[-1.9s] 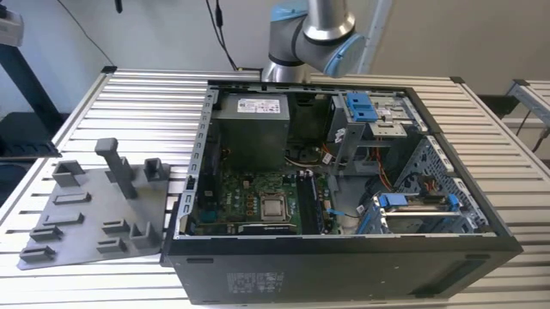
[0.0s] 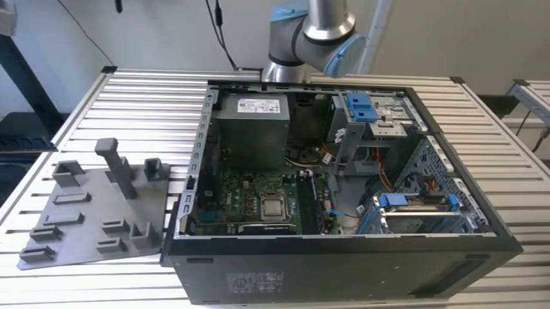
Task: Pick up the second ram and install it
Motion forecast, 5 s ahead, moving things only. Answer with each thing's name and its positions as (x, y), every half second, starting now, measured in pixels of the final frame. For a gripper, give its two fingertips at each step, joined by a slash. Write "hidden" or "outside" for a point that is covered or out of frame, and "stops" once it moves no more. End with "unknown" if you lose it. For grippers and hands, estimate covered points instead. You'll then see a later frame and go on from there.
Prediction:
RAM stick: (1, 144) (2, 143) (9, 143) (18, 143) (29, 143) (42, 143) (56, 143) (72, 143) (89, 143) (106, 144) (124, 144)
gripper: outside outside (5, 149)/(3, 152) (17, 149)/(15, 151) (26, 149)/(24, 151) (39, 148)/(37, 151) (54, 148)/(52, 151) (68, 148)/(67, 151) (86, 148)/(84, 151) (105, 148)/(103, 150) (123, 147)/(122, 150)

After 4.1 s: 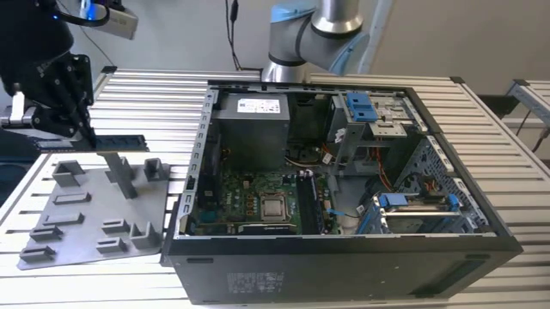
RAM stick: (92, 143) (110, 144) (127, 144) (145, 144) (162, 144) (181, 144) (200, 144) (216, 144) (229, 144) (238, 145) (248, 145)
gripper: (90, 148)/(88, 151) (108, 148)/(107, 150) (127, 147)/(126, 150) (146, 147)/(145, 150) (164, 147)/(163, 149) (182, 147)/(182, 149) (200, 146)/(200, 149) (216, 146)/(216, 149) (227, 146)/(226, 149) (237, 147)/(237, 149) (248, 147)/(248, 150)

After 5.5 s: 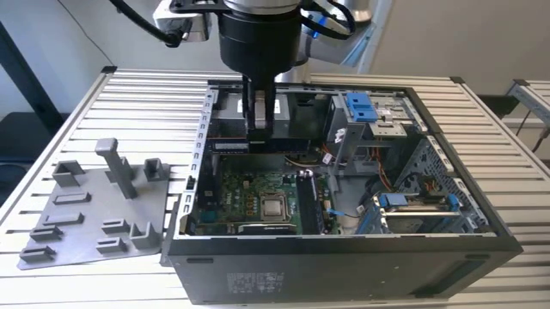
RAM stick: (259, 146) (269, 147) (279, 148) (289, 149) (299, 149) (313, 150) (327, 150) (341, 150) (354, 150) stops
gripper: (258, 148)/(258, 150) (267, 149)/(268, 151) (276, 150)/(277, 152) (286, 150)/(286, 153) (298, 151)/(298, 153) (311, 151)/(311, 153) (325, 151)/(325, 153) (339, 151)/(339, 153) (350, 151)/(351, 153) stops

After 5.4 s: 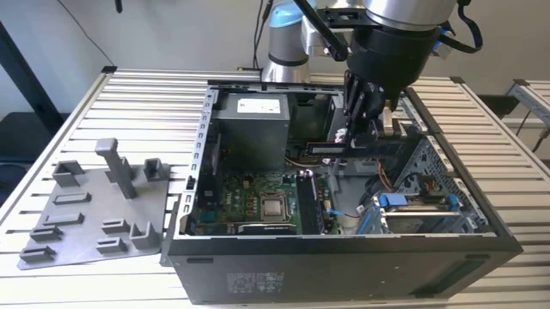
RAM stick: (356, 150) (353, 144) (350, 137) (348, 131) (345, 125) (344, 120) stops
gripper: (350, 151)/(351, 153) (348, 146)/(349, 148) (346, 139)/(347, 141) (343, 131)/(344, 133) (341, 125)/(341, 127) (339, 121)/(340, 123) stops

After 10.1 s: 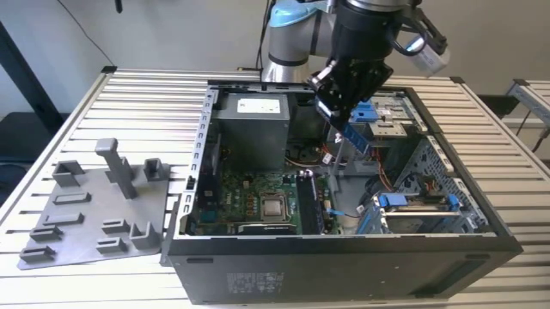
RAM stick: (342, 124) (341, 124) (341, 125) (340, 125) (340, 126) (338, 128) (337, 131) (335, 134) (333, 137) (332, 140) (332, 143)
gripper: (339, 123)/(337, 124) (339, 124)/(337, 124) (339, 124)/(337, 125) (339, 125)/(337, 125) (339, 125)/(337, 125) (339, 125)/(336, 125) (337, 130)/(334, 130) (335, 134)/(332, 134) (333, 137)/(330, 137) stops

